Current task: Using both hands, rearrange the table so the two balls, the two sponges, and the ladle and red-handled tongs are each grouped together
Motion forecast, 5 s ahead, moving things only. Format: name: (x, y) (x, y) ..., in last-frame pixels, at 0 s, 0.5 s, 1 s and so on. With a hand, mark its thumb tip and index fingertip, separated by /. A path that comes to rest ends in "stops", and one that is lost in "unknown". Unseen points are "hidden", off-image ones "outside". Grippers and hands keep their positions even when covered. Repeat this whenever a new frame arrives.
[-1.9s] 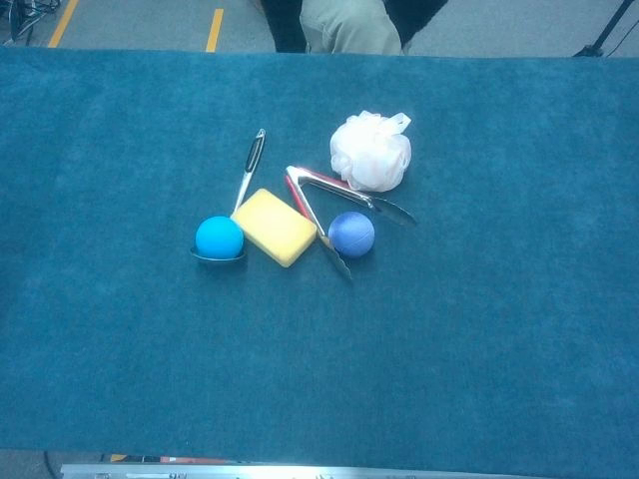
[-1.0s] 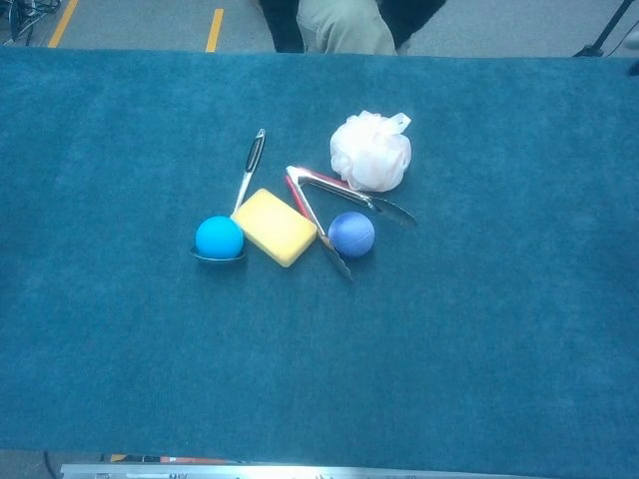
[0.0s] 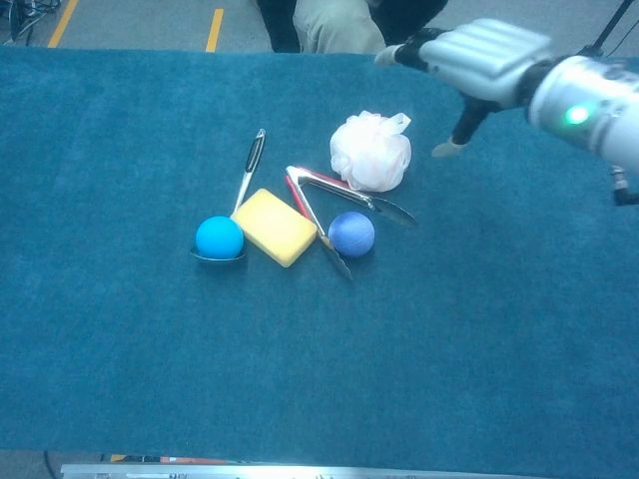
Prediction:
white mesh bath sponge: (370, 152) (370, 152) (370, 152) (381, 152) (446, 129) (467, 131) (471, 134) stops
right robot hand: (433, 154)/(376, 62) (385, 162)/(333, 89) (387, 174)/(342, 109) (395, 173)/(363, 120) (459, 151)/(432, 96) (477, 151)/(447, 83) (461, 148)/(419, 70) (448, 163)/(392, 76) (433, 212)/(361, 135) (415, 252)/(335, 187) (389, 250)/(313, 186)

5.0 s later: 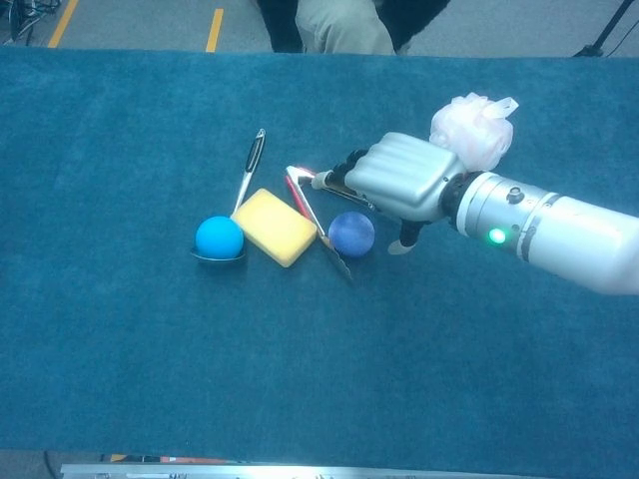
bright cyan ball: (220, 238) (220, 238) (220, 238) (220, 238) (220, 238) (220, 238) (219, 239) (219, 240) (218, 240) (212, 223) (197, 181)
left robot hand: outside outside (46, 185)/(94, 138) (141, 206)/(193, 173) (174, 236)/(227, 190) (189, 244)/(238, 210) (193, 244)/(236, 217) (197, 246)/(236, 220) (195, 246)/(235, 220) (190, 230)/(228, 203) (176, 190)/(211, 160)
right robot hand: (389, 250)/(313, 186) (422, 221)/(345, 142) (479, 198)/(404, 101) (556, 189)/(491, 77) (573, 196)/(512, 83) (582, 199)/(522, 88) (588, 196)/(531, 84) (593, 192)/(539, 78) (596, 189)/(544, 73) (598, 187)/(547, 70) (601, 187)/(551, 69)

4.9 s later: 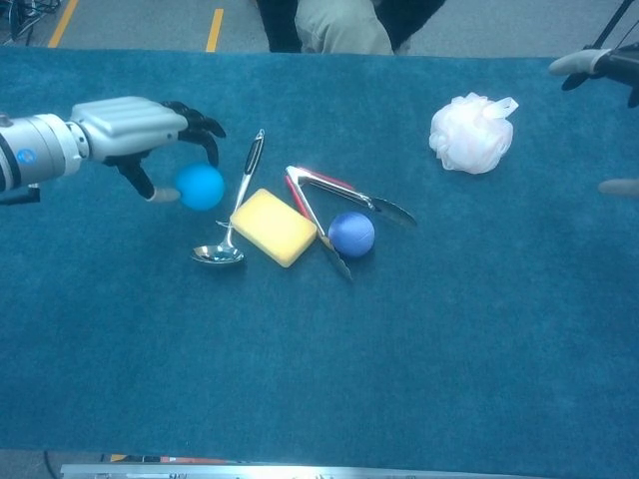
bright cyan ball: (200, 187) (186, 161) (200, 166) (207, 170) stops
left robot hand: (179, 195)/(215, 166) (167, 171)/(198, 140) (184, 175)/(211, 145) (191, 178)/(219, 148) (187, 170)/(218, 134) (146, 172)/(184, 126) (99, 185)/(142, 133) (98, 216)/(139, 171) (139, 250)/(176, 211) (183, 271)/(216, 235) (199, 276)/(224, 245)
right robot hand: (600, 187)/(550, 69) (605, 187)/(556, 69) (611, 189)/(564, 70) (614, 190)/(569, 71) (617, 187)/(573, 66) (602, 193)/(554, 75) (575, 207)/(515, 98) (561, 215)/(496, 110) (569, 216)/(506, 108) (585, 215)/(524, 104) (595, 213)/(536, 101)

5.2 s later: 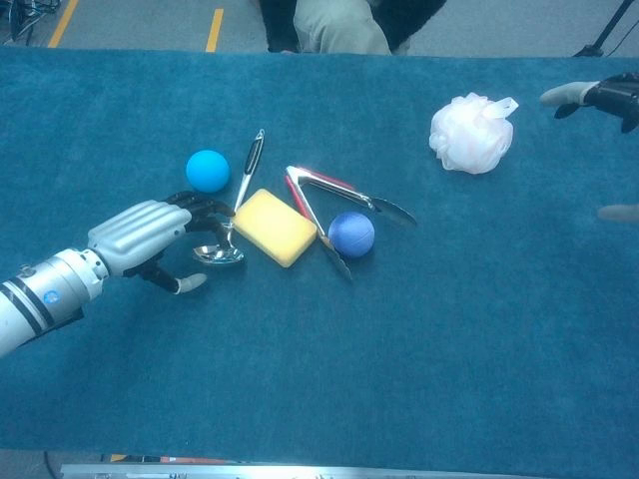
steel ladle with black grip: (236, 210) (236, 210) (240, 211) (244, 206) (257, 189) (257, 172) (205, 170) (215, 197) (171, 205) (108, 211) (97, 225)
yellow rectangular sponge: (274, 228) (274, 228) (277, 235) (284, 228) (298, 215) stops
left robot hand: (205, 276)/(226, 249) (212, 269)/(219, 254) (220, 270)/(218, 257) (225, 264)/(223, 251) (228, 244)/(226, 232) (221, 231)/(218, 217) (178, 233)/(172, 219) (158, 256)/(152, 242) (122, 266)/(115, 252) (82, 274)/(74, 260) (55, 284)/(46, 270)
right robot hand: (599, 213)/(541, 99) (601, 211)/(544, 97) (604, 209)/(549, 95) (604, 207)/(550, 94) (602, 207)/(550, 93) (603, 206)/(551, 92) (598, 207)/(543, 94) (595, 210)/(540, 97) (589, 210)/(533, 99) (581, 213)/(523, 105) (578, 214)/(519, 107)

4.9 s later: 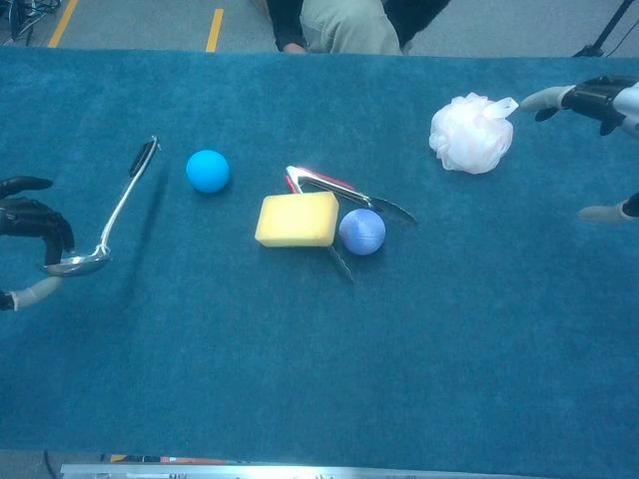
steel ladle with black grip: (106, 221) (60, 242) (89, 276) (91, 291) (91, 291) (91, 291) (91, 291) (92, 291) (101, 291) (113, 290) (124, 286)
left robot hand: (61, 279)/(52, 265) (33, 301)/(23, 288) (46, 341)/(39, 328) (42, 330)/(89, 292) (31, 301)/(84, 231) (20, 314)/(81, 237) (20, 339)/(81, 261) (35, 352)/(94, 276) (55, 350)/(121, 278) (79, 348)/(151, 283) (96, 345)/(173, 282)
right robot hand: (579, 214)/(521, 106) (572, 216)/(511, 110) (570, 217)/(511, 110) (579, 213)/(520, 103) (581, 211)/(524, 99) (581, 210)/(524, 98) (581, 210)/(524, 98) (588, 208)/(532, 95) (602, 206)/(551, 90) (616, 206)/(568, 87) (618, 206)/(570, 88)

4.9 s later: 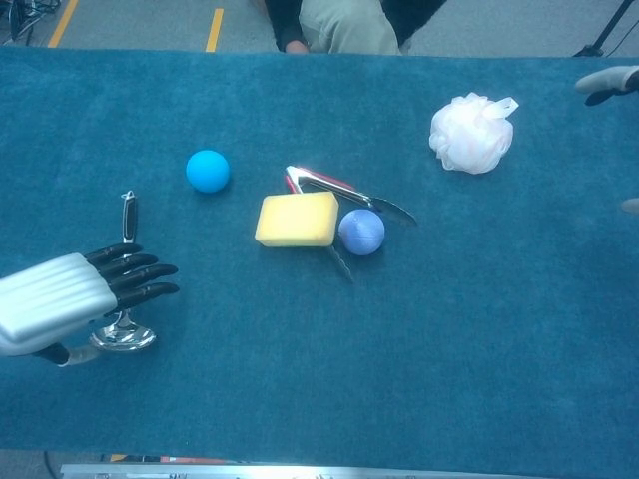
yellow rectangular sponge: (297, 220) (297, 220) (297, 220) (297, 220) (297, 220) (297, 220) (297, 220) (297, 220) (298, 221) (297, 221) (311, 194)
left robot hand: (101, 350)/(178, 288) (78, 326)/(152, 255) (24, 285)/(78, 193) (6, 270)/(55, 172) (7, 288)/(60, 189) (1, 300)/(57, 204) (0, 303)/(46, 209) (0, 306)/(45, 213) (0, 307)/(40, 214) (0, 307)/(35, 214) (0, 305)/(30, 211)
right robot hand: (622, 206)/(576, 87) (600, 208)/(544, 92) (528, 208)/(469, 128) (463, 208)/(404, 143) (389, 230)/(326, 158) (345, 238)/(286, 170) (328, 251)/(271, 186) (322, 256)/(269, 194) (316, 254)/(270, 199) (310, 250)/(272, 203) (325, 225)/(294, 178)

